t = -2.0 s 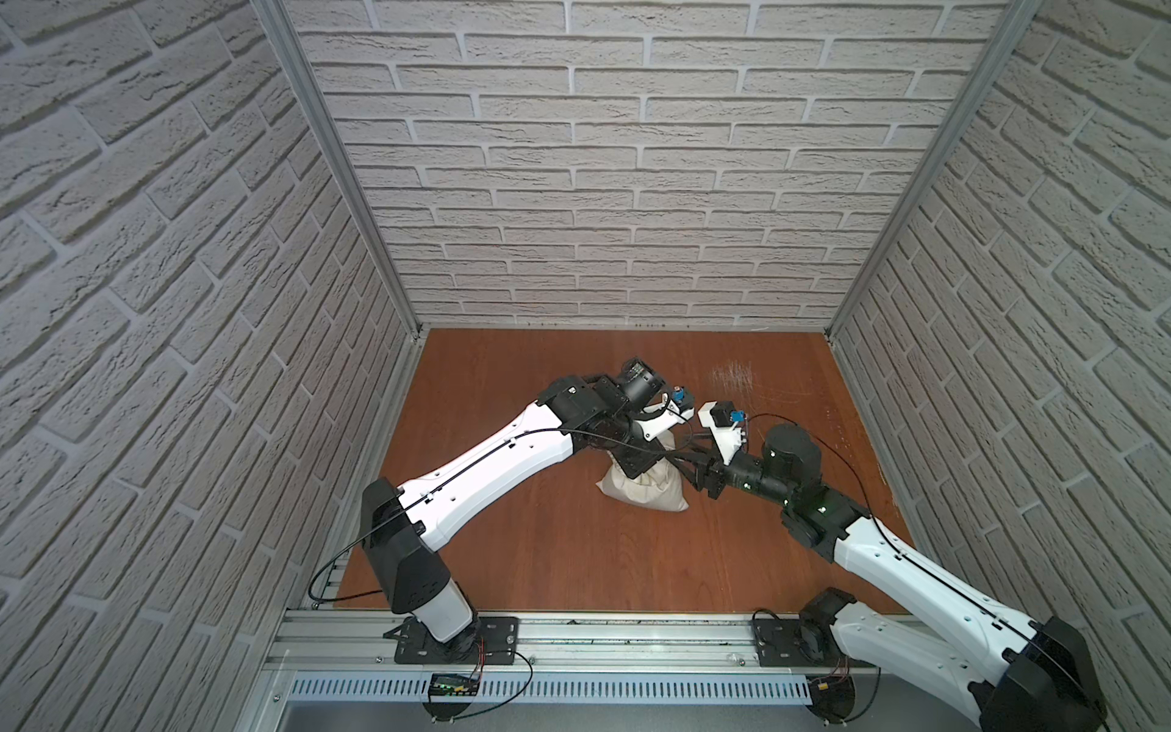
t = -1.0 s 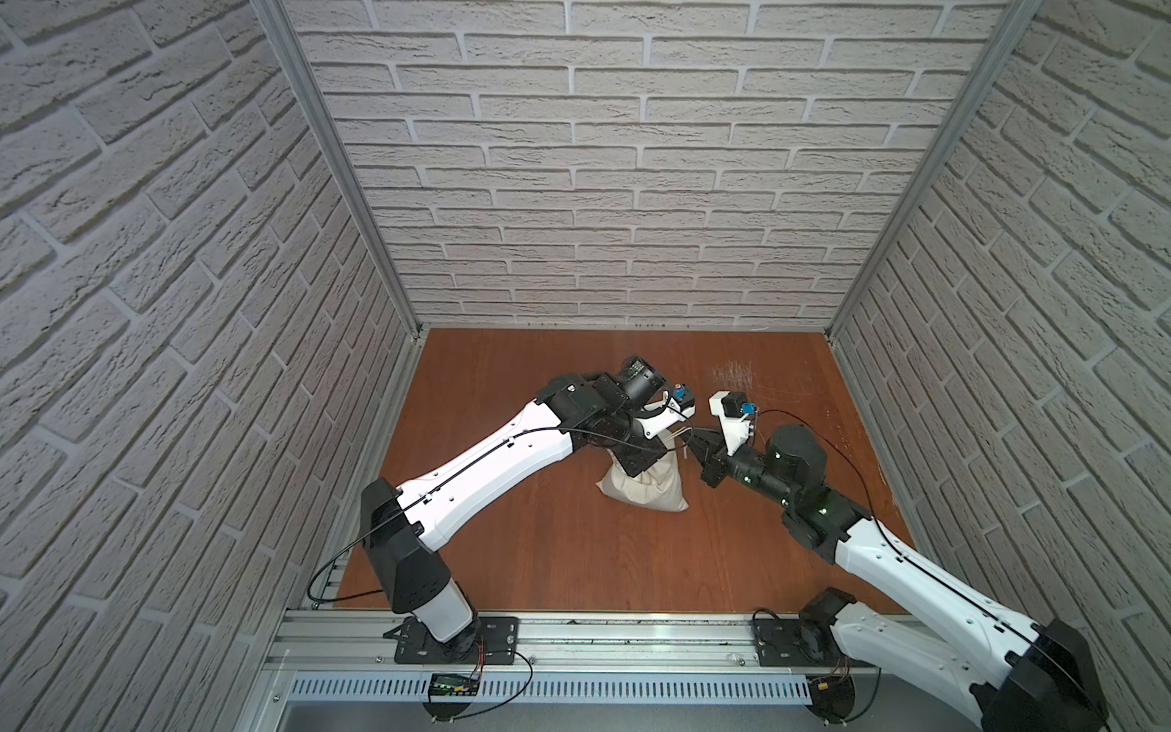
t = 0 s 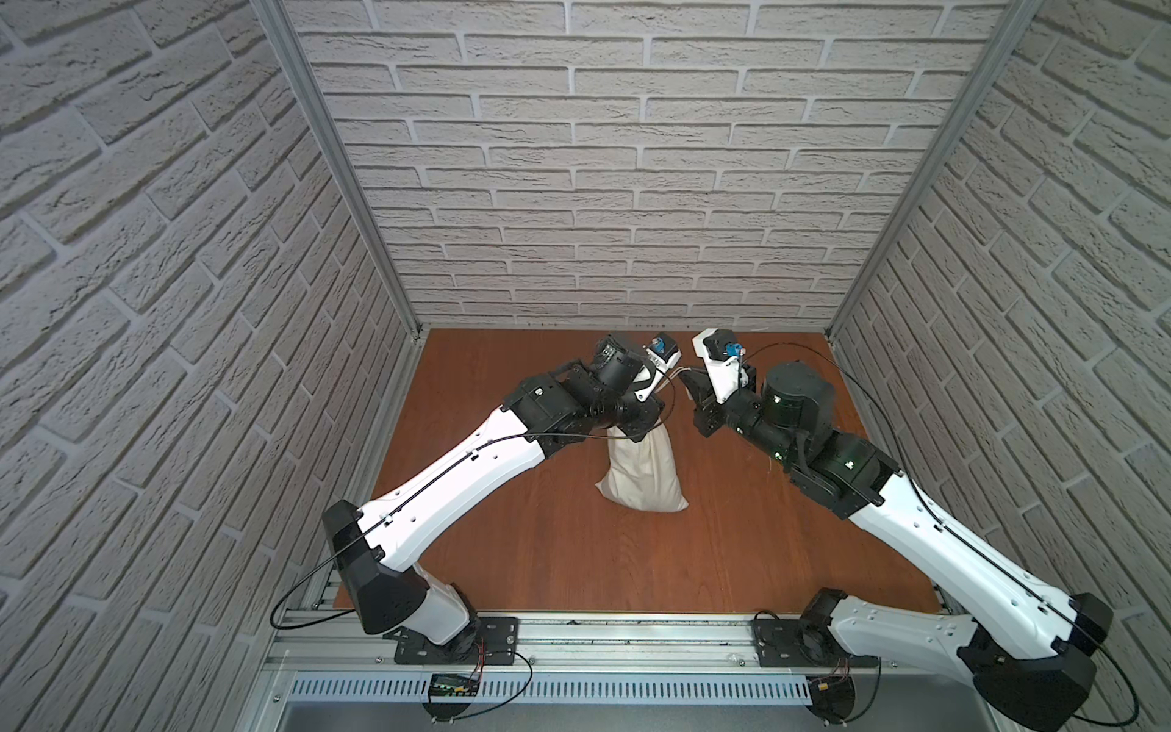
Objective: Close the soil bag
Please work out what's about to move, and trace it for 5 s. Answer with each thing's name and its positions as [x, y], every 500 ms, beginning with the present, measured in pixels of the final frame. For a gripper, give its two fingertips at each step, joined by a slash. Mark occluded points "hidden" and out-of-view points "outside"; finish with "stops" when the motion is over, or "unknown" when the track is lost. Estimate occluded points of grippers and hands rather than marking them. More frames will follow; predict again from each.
beige cloth drawstring bag: [642, 467] [632, 460] [629, 457] [628, 454] [628, 454] [628, 454] [626, 454] [626, 457] [615, 459] [599, 458] [602, 459]
robot's left gripper: [653, 399]/[655, 401] [636, 394]/[641, 398] [630, 391]/[635, 395] [623, 388]/[629, 392] [619, 386]/[625, 390] [613, 388]/[621, 393] [612, 394]/[615, 396] [602, 410]/[605, 412] [591, 411]/[594, 412] [601, 407]/[604, 409] [606, 408]/[609, 410]
robot's right gripper: [681, 368]/[683, 367] [678, 367]/[680, 365] [682, 365]/[685, 364] [686, 366]/[688, 364] [693, 367]/[695, 365] [705, 362]/[707, 360] [708, 373]/[711, 372] [702, 410]/[704, 409] [684, 441]/[693, 437] [683, 467]/[720, 449] [659, 468]/[688, 438]

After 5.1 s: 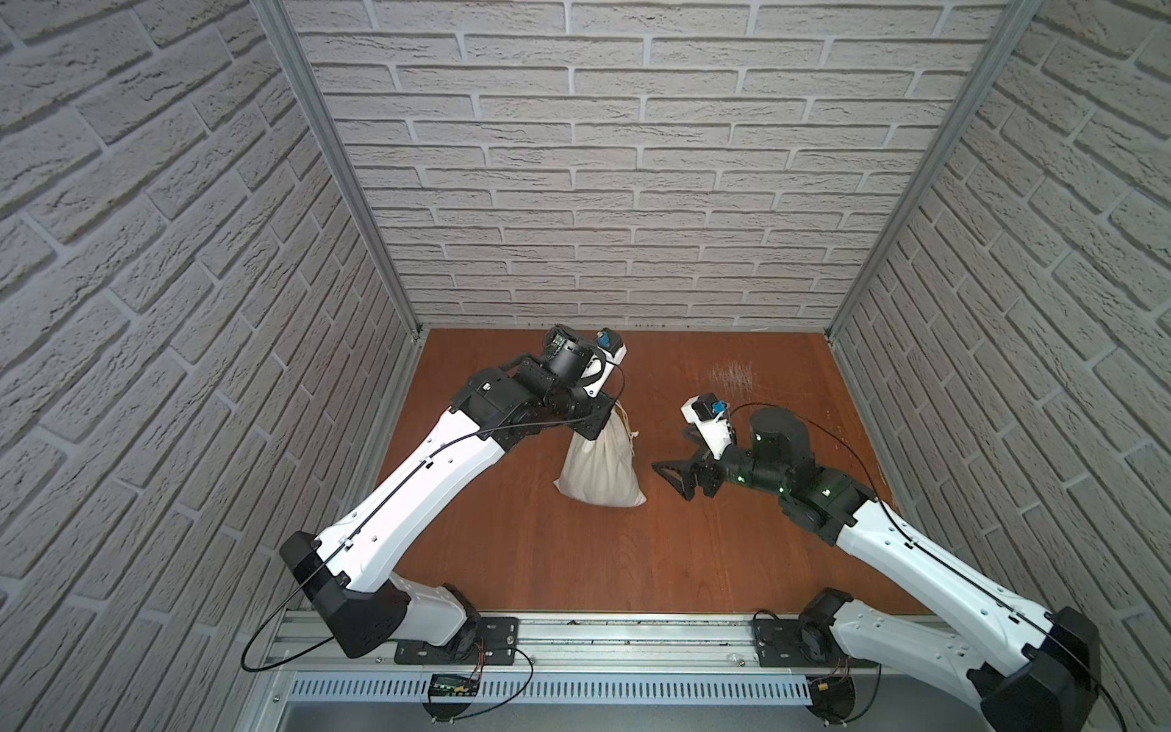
beige cloth drawstring bag: [602, 459] [621, 451] [622, 444] [621, 450] [627, 453] [632, 459] [639, 458] [656, 432] [681, 377] [700, 360] [708, 361]
robot's left gripper: [608, 405]/[611, 407] [628, 393]/[631, 395] [640, 388]/[643, 390] [638, 389]/[641, 390] [625, 393]/[628, 394] [623, 404]/[626, 405] [585, 392]/[625, 399] [531, 403]/[575, 405] [519, 424]/[564, 423] stops
robot's right gripper: [653, 465]/[681, 433] [626, 447]/[644, 408] [617, 445]/[633, 408] [621, 429]/[624, 424] [633, 430]/[635, 428] [639, 437]/[641, 434] [644, 435]/[646, 433] [659, 430]/[661, 429] [694, 351]/[697, 350] [714, 327]/[717, 327] [713, 333]/[715, 333]

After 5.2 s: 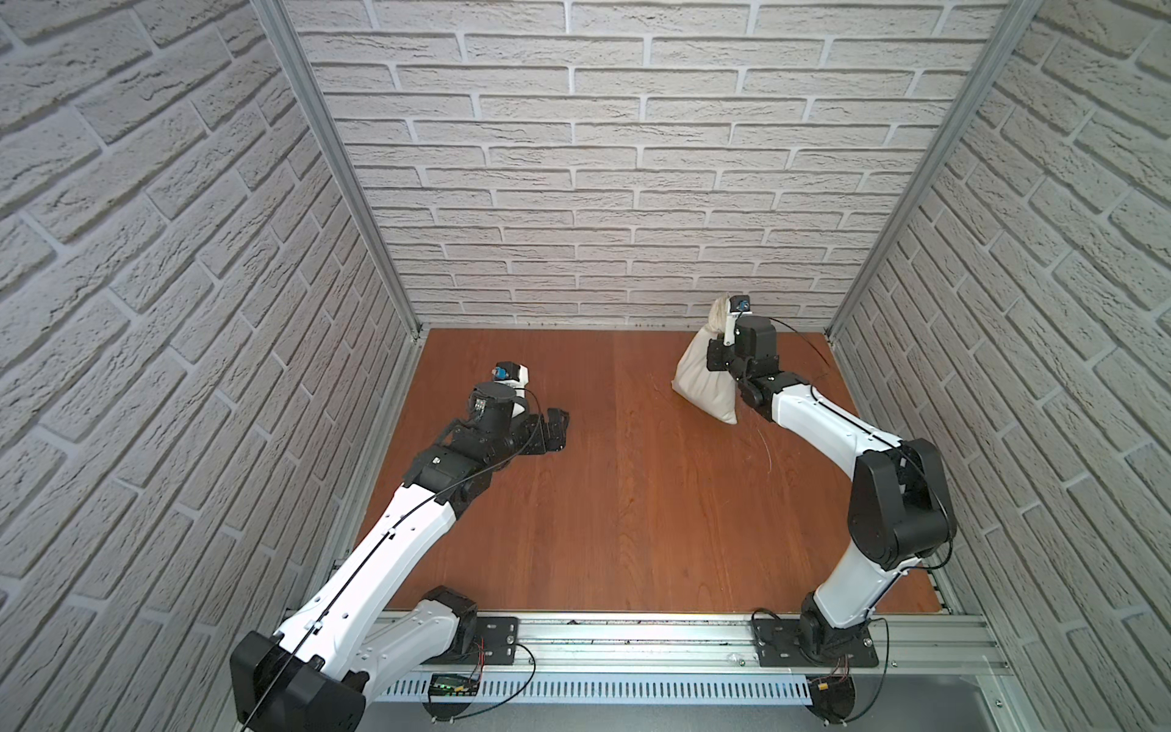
robot's left gripper: [526, 419]/[569, 417] [532, 419]/[573, 417] [530, 422]/[572, 419] [531, 424]/[573, 421] [533, 424]/[573, 421] [541, 427]/[581, 425] [558, 432]/[594, 434] [557, 430]/[593, 433] [555, 430]/[591, 432] [554, 429]/[590, 432] [536, 427]/[576, 427]
robot's right gripper: [721, 335]/[723, 335] [721, 353]/[723, 353] [727, 362]/[728, 363] [717, 375]/[719, 376] [710, 378]/[722, 383] [710, 381]/[730, 388] [713, 380]/[737, 389] [716, 391]/[741, 399] [725, 401]/[758, 409] [714, 399]/[753, 402] [705, 400]/[743, 391]

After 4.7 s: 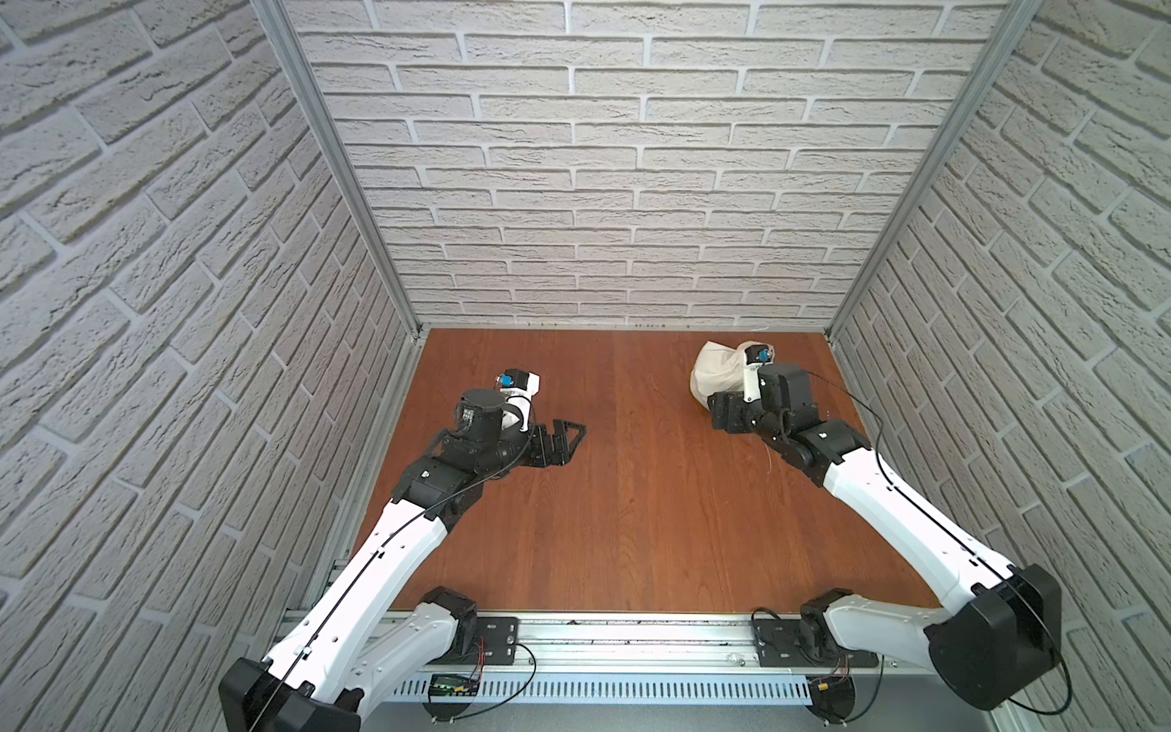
robot's left gripper: [548, 429]/[585, 431] [509, 420]/[554, 418] [472, 407]/[522, 400] [446, 420]/[492, 407] [451, 417]/[495, 404] [447, 419]/[491, 408] [441, 425]/[485, 416] [447, 419]/[490, 413] [461, 430]/[503, 429] [448, 421]/[490, 416] [448, 424]/[490, 418]
robot's right gripper: [709, 399]/[748, 398] [707, 401]/[746, 389] [735, 407]/[781, 401] [754, 412]/[799, 414] [754, 423]/[796, 426] [755, 417]/[797, 419] [754, 418]/[795, 420] [754, 419]/[794, 422] [753, 421]/[793, 423] stops

